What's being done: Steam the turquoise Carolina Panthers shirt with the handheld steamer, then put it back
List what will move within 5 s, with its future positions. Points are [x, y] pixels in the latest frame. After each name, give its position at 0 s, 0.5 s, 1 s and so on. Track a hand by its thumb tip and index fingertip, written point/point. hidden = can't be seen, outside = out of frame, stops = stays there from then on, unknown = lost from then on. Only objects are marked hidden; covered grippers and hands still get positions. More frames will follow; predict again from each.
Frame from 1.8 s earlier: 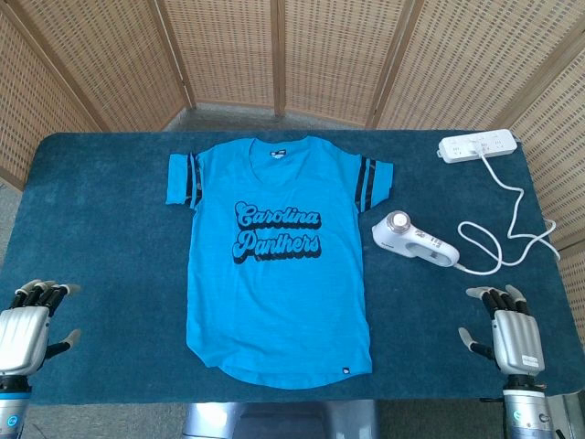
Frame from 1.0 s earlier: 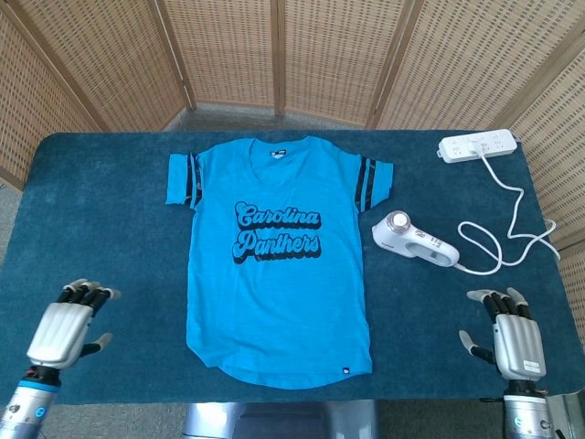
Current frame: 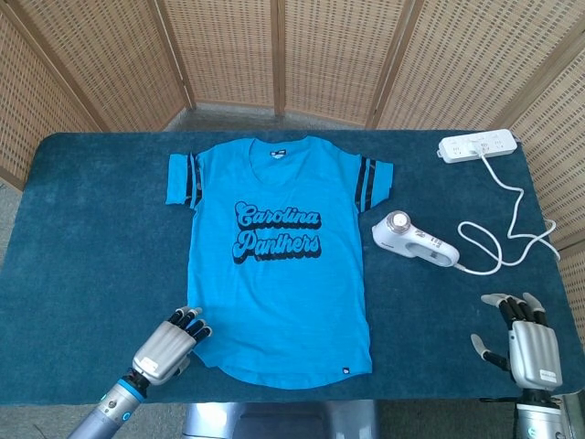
left robot hand: [189, 360]/[211, 332] [197, 359]/[219, 330] [209, 352]/[229, 331] [218, 348]/[237, 331] [213, 353]/[230, 337] stops
right robot hand: [473, 336]/[482, 298] [482, 338]/[492, 301] [493, 341]/[505, 305] [497, 343]/[510, 306] [456, 319]/[462, 282] [418, 292]/[418, 254] [405, 266]/[409, 217] [409, 255]/[420, 201] [415, 254]/[424, 202] [421, 253]/[428, 199] [430, 245]/[436, 192]

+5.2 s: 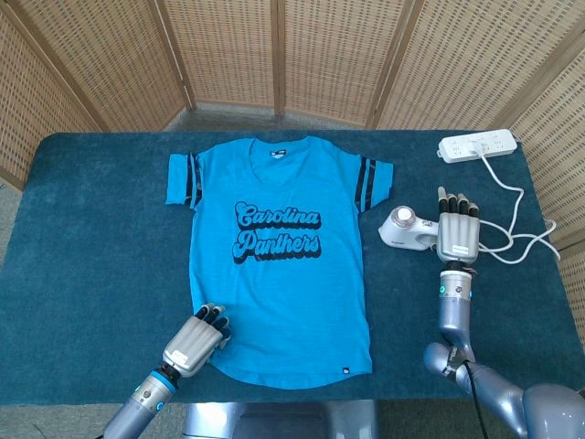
white handheld steamer: [421, 231] [422, 230] [422, 230] [421, 230] [413, 230] [395, 230] [362, 246] [333, 262] [313, 271] [310, 271] [323, 269]
right robot hand: [433, 241]/[441, 188] [431, 239]/[437, 198] [429, 238]/[432, 204] [426, 236]/[428, 208] [420, 235]/[422, 208] [403, 235]/[409, 208] [374, 251]/[377, 220] [343, 265]/[343, 236] [322, 274]/[321, 243] [320, 275]/[318, 246] [333, 272]/[332, 243]

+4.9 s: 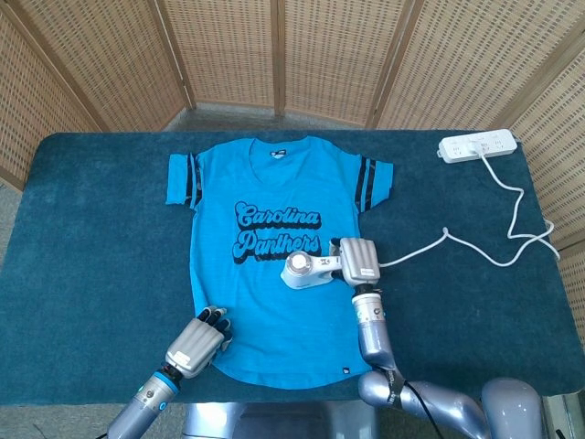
white handheld steamer: [324, 269] [323, 269] [305, 273] [312, 271] [329, 261] [327, 247] [326, 241] [325, 251] [321, 268] [322, 277] [322, 273]
right robot hand: [334, 272]/[332, 242] [333, 273]/[331, 243] [314, 277]/[311, 248] [322, 275]/[320, 245] [339, 265]/[338, 236] [336, 250]/[336, 222] [335, 246]/[336, 217] [334, 257]/[333, 228] [331, 273]/[329, 244] [333, 283]/[330, 253] [333, 277]/[330, 247]

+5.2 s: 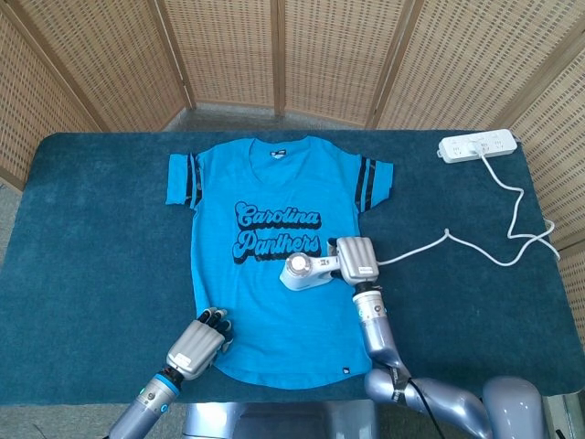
white handheld steamer: [322, 269] [321, 253] [325, 245] [323, 251] [318, 265] [315, 287] [324, 291] [347, 275] [367, 251] [399, 240] [424, 241]
left robot hand: [215, 358]/[230, 342] [215, 358]/[230, 342] [215, 358]/[230, 342] [215, 358]/[230, 342] [216, 358]/[231, 342] [216, 358]/[232, 342] [216, 358]/[232, 342] [215, 358]/[231, 342] [207, 360]/[224, 341] [197, 357]/[210, 337] [186, 349]/[194, 332]
right robot hand: [332, 272]/[330, 242] [331, 252]/[329, 223] [335, 246]/[335, 218] [332, 257]/[328, 230] [327, 273]/[322, 245] [326, 293]/[320, 264] [336, 295]/[330, 266] [360, 279]/[356, 249] [379, 256]/[379, 225] [409, 246]/[413, 215] [434, 248]/[440, 217]

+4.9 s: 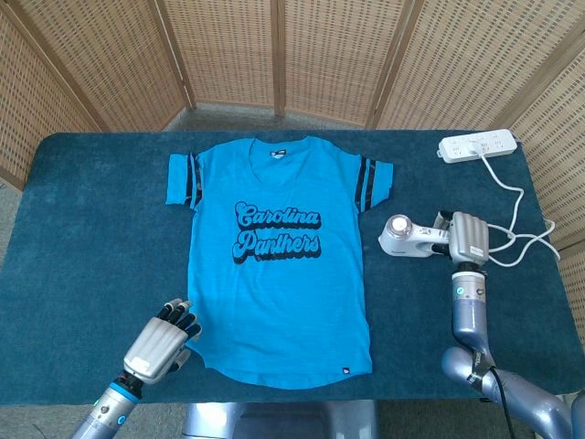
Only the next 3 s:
white handheld steamer: [424, 240] [424, 249] [429, 253] [433, 256] stops
left robot hand: [189, 351]/[198, 334] [171, 342]/[178, 325] [165, 339]/[170, 323] [157, 337]/[162, 320] [139, 330]/[142, 313] [99, 329]/[98, 312] [72, 334]/[69, 316]
right robot hand: [433, 246]/[440, 216] [436, 255]/[441, 223] [441, 262]/[442, 219] [446, 272]/[451, 222] [448, 276]/[454, 233] [466, 291]/[473, 271] [479, 309]/[487, 298]

